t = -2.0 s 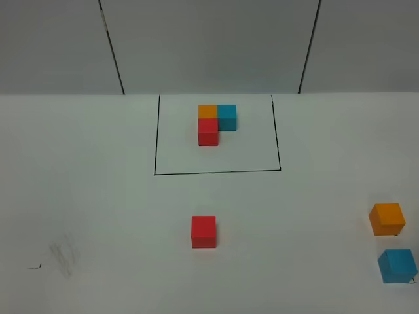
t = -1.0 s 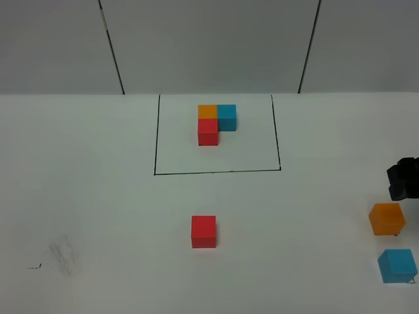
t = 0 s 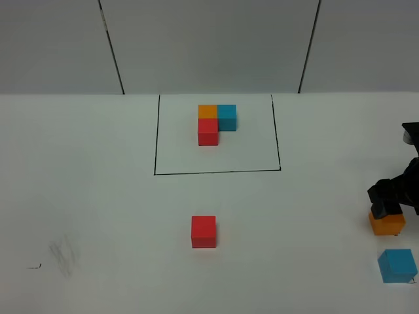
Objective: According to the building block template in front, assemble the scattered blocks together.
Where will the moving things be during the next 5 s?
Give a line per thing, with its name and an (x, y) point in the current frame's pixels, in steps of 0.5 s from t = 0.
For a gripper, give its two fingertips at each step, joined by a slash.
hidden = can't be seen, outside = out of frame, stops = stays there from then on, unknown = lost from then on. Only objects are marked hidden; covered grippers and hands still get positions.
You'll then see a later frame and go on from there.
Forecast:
orange cube: (387, 219) (387, 219) (387, 219) (387, 219) (387, 219) (386, 220) (385, 220) (382, 221) (383, 224) (387, 215) (381, 190)
black robot gripper: (377, 217)/(418, 213) (374, 218)/(418, 214) (369, 221)/(413, 219) (366, 224)/(409, 222) (371, 225)/(402, 221) (372, 225)/(401, 222) (371, 225)/(401, 222) (369, 225)/(398, 223) (369, 228)/(399, 226) (372, 219)/(402, 217) (365, 196)/(397, 191)

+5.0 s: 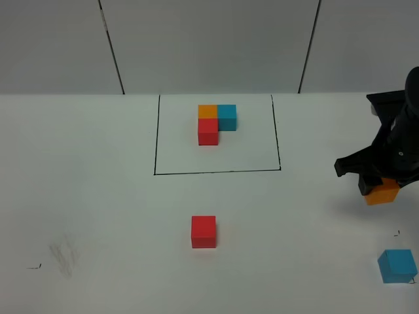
orange cube: (380, 188) (364, 165) (326, 164) (289, 167) (264, 173) (242, 182) (221, 179) (206, 167) (205, 169) (208, 176) (211, 182)
black robot gripper: (364, 194)/(396, 189) (347, 169)/(381, 167) (308, 169)/(343, 165) (273, 173)/(307, 166) (248, 178)/(281, 171) (225, 188)/(259, 180) (205, 185)/(238, 176) (190, 173)/(222, 165) (190, 175)/(220, 169) (193, 181)/(222, 176) (196, 188)/(225, 184)

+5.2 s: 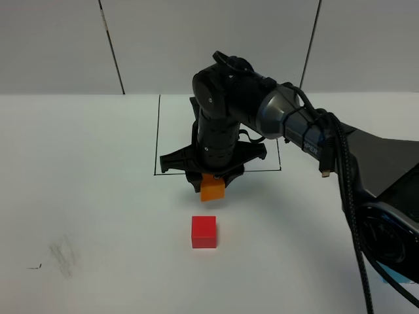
orange cube: (212, 186) (210, 191) (209, 196) (208, 199) (207, 200) (207, 203) (205, 211) (190, 213) (192, 213) (198, 212) (199, 211)
red cube: (204, 232) (204, 232) (204, 232) (204, 232) (204, 232) (204, 232) (201, 234) (190, 236) (193, 235) (200, 233) (202, 233)
black robot gripper: (198, 192)/(226, 187) (196, 197)/(224, 193) (194, 201)/(223, 198) (193, 205)/(221, 201) (192, 207)/(220, 202) (193, 210)/(220, 205) (191, 218)/(219, 215) (175, 223)/(203, 220) (178, 223)/(206, 220) (184, 222)/(211, 218) (185, 222)/(213, 217)

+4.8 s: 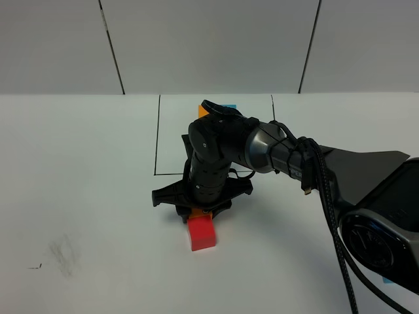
black robot gripper: (185, 222)/(213, 217) (185, 222)/(213, 217) (185, 224)/(215, 217) (177, 224)/(223, 211) (180, 210)/(228, 194) (187, 174)/(235, 154) (214, 130)/(265, 112) (246, 81)/(300, 67) (321, 13)/(375, 5) (400, 100)/(418, 81) (417, 189)/(418, 170)

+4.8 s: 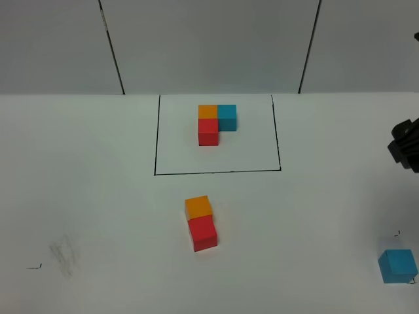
black robot gripper: (417, 171)/(418, 152) (418, 225)/(418, 210) (418, 252)/(418, 240) (418, 253)/(418, 245) (418, 244)/(418, 235) (417, 240)/(418, 233) (411, 250)/(418, 245) (406, 262)/(418, 258) (400, 269)/(418, 264) (394, 270)/(418, 266) (387, 274)/(418, 269)

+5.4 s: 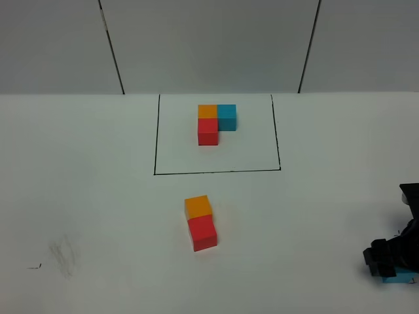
blue cube: (397, 266) (398, 266) (399, 266) (406, 257) (408, 242) (396, 222) (366, 196) (325, 182) (284, 187) (258, 189) (251, 189)
black robot gripper: (382, 276)/(418, 272) (383, 274)/(417, 271) (384, 273)/(416, 270) (392, 266)/(418, 258) (397, 254)/(417, 238) (389, 237)/(404, 216) (361, 213)/(371, 191) (322, 200)/(327, 178) (284, 205)/(285, 182) (260, 206)/(256, 184) (255, 205)/(248, 184)

